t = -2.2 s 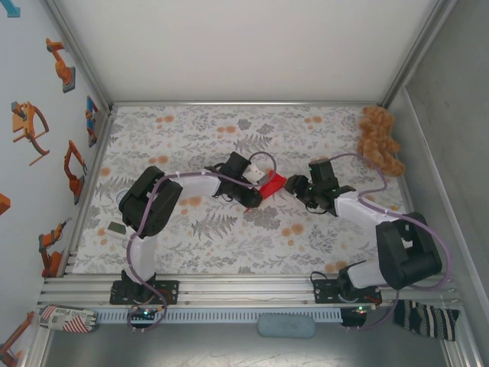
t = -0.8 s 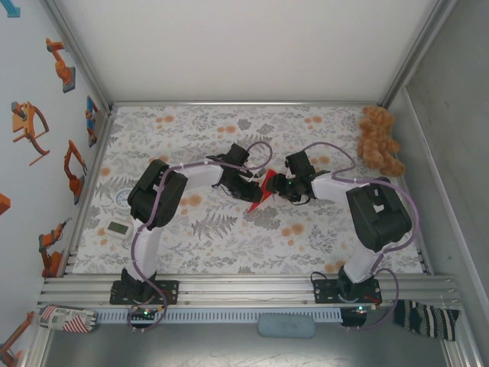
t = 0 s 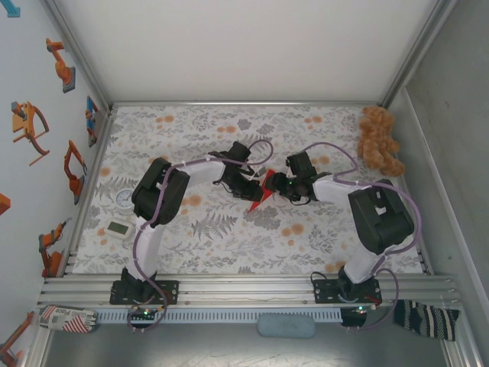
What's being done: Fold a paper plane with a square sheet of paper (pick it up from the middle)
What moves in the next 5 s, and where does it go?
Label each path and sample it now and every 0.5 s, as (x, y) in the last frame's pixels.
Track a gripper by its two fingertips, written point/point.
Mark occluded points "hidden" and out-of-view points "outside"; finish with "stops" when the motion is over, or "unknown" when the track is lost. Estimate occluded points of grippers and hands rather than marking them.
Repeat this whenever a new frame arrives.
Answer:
robot's left gripper: (260, 202)/(262, 202) (260, 201)/(263, 202) (257, 198)/(263, 199) (251, 201)/(257, 202) stops

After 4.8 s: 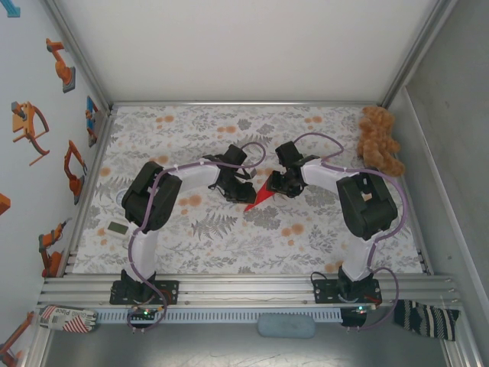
robot's right gripper: (270, 190)/(281, 193) (270, 190)/(280, 192) (272, 181)/(283, 185) (263, 186)/(265, 187) (261, 190)/(262, 191) stops

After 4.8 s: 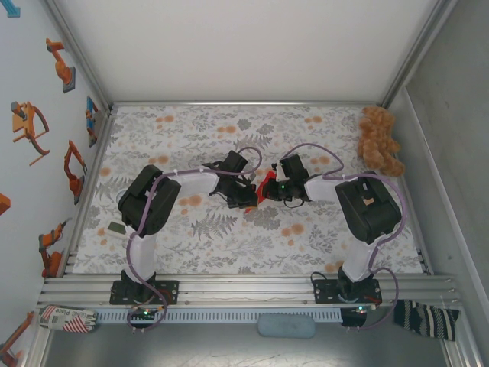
robot's left gripper: (257, 207)/(257, 207) (256, 207)/(257, 207) (254, 209)/(255, 209) (245, 214)/(246, 214) (243, 207)/(245, 206) (253, 197)/(254, 197) (256, 202)/(256, 202) (247, 212)/(247, 212) (243, 208)/(243, 208) (256, 203)/(256, 203) (251, 209)/(251, 209)

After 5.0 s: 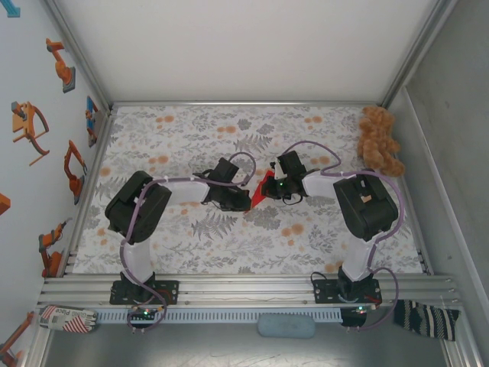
robot's left gripper: (250, 209)/(251, 209) (238, 214)/(238, 214) (256, 204)/(256, 204) (257, 205)/(258, 205) (258, 205)/(258, 205) (258, 205)/(259, 205) (259, 206)/(260, 206) (270, 192)/(270, 192) (269, 196)/(269, 196) stops
robot's right gripper: (262, 193)/(262, 193) (262, 193)/(262, 193) (262, 193)/(262, 193) (267, 192)/(268, 192) (275, 183)/(288, 186) (274, 184)/(287, 187) (278, 185)/(286, 187) (279, 185)/(286, 187) (279, 185)/(286, 187) (281, 177)/(289, 179) (273, 184)/(274, 185)

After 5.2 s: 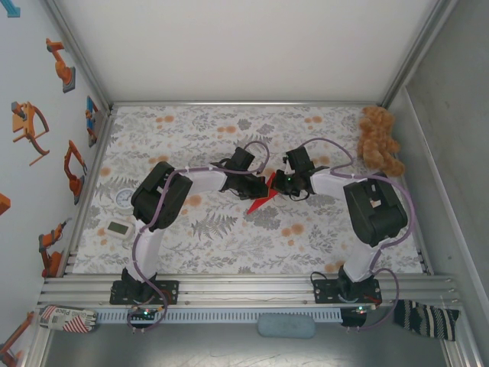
robot's left gripper: (268, 197)/(268, 197) (268, 197)/(268, 197) (267, 198)/(268, 198) (267, 197)/(268, 197) (267, 197)/(267, 197) (267, 196)/(267, 196) (272, 195)/(273, 195) (267, 199)/(268, 198) (250, 212)/(250, 212) (218, 182)/(234, 181) (184, 174)/(209, 171)
robot's right gripper: (272, 186)/(272, 186) (272, 190)/(272, 190) (282, 183)/(282, 183) (303, 171)/(303, 171) (278, 185)/(278, 185) (276, 186)/(276, 186) (275, 185)/(275, 185) (274, 185)/(274, 185) (275, 185)/(275, 185) (271, 171)/(283, 175) (259, 178)/(274, 183)

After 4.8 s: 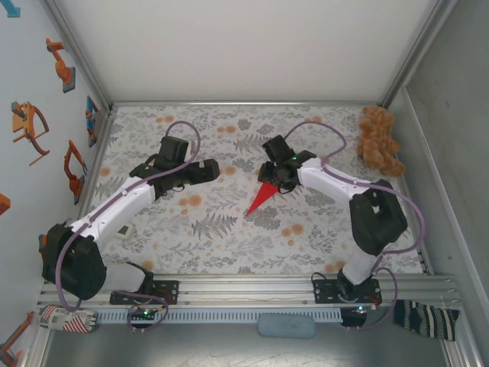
red folded paper: (267, 189) (267, 190) (266, 191) (266, 192) (259, 187) (238, 180) (224, 185) (232, 189) (235, 189) stops
robot's left gripper: (190, 174)/(215, 170) (182, 175)/(207, 173) (182, 176)/(207, 174) (182, 177)/(207, 174) (181, 177)/(206, 174) (170, 189)/(191, 177) (179, 185)/(198, 173) (202, 188)/(212, 182) (216, 189)/(226, 183) (223, 190)/(227, 188) (224, 184)/(225, 184)
robot's right gripper: (264, 177)/(279, 181) (263, 183)/(277, 188) (269, 186)/(278, 190) (272, 190)/(277, 193) (274, 188)/(274, 188) (238, 165)/(238, 165) (231, 181)/(232, 181) (241, 185)/(241, 185) (243, 185)/(243, 185) (243, 185)/(243, 185) (247, 183)/(247, 183)

